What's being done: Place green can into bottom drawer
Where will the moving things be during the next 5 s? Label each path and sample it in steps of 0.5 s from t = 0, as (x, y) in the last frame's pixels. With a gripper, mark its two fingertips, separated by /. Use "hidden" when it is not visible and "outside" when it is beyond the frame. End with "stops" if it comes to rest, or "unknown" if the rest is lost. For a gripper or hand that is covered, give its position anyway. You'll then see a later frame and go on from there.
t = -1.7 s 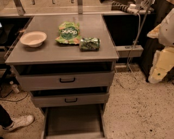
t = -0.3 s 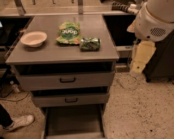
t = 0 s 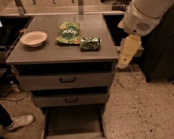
robot gripper: (121, 67)/(119, 26) (106, 55)/(106, 21) (100, 51)/(102, 20) (94, 48)/(96, 22) (90, 43)/(92, 22) (91, 44)/(93, 25) (92, 46)/(94, 28) (93, 49)/(95, 31) (93, 52)/(95, 34) (93, 54)/(94, 36) (93, 51)/(94, 38)

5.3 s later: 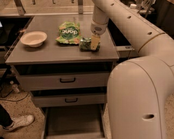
green can: (90, 44) (89, 43) (93, 43) (97, 45) (100, 53) (102, 54) (106, 61) (105, 71) (105, 82) (99, 106) (98, 114)
robot gripper: (93, 50)/(94, 40) (93, 49)/(94, 39) (97, 49)/(98, 39) (101, 52)/(102, 41) (103, 60)/(104, 49) (106, 61)/(107, 50) (110, 68)/(111, 56) (109, 79)/(111, 67) (109, 90)/(111, 78) (102, 114)/(105, 103) (100, 122)/(103, 112)

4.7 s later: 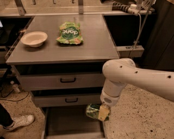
green can: (98, 112) (97, 115) (95, 119) (91, 124) (89, 127) (86, 128) (84, 129) (82, 129) (78, 129) (75, 128) (74, 127)
robot gripper: (101, 120)/(103, 110) (100, 123)/(103, 113) (97, 127)/(100, 119) (92, 131)/(96, 124) (91, 133)/(94, 126) (87, 135)/(91, 128) (85, 135)/(88, 128) (82, 135)/(86, 129) (78, 134)/(81, 128) (75, 133)/(78, 127) (73, 132)/(77, 126)

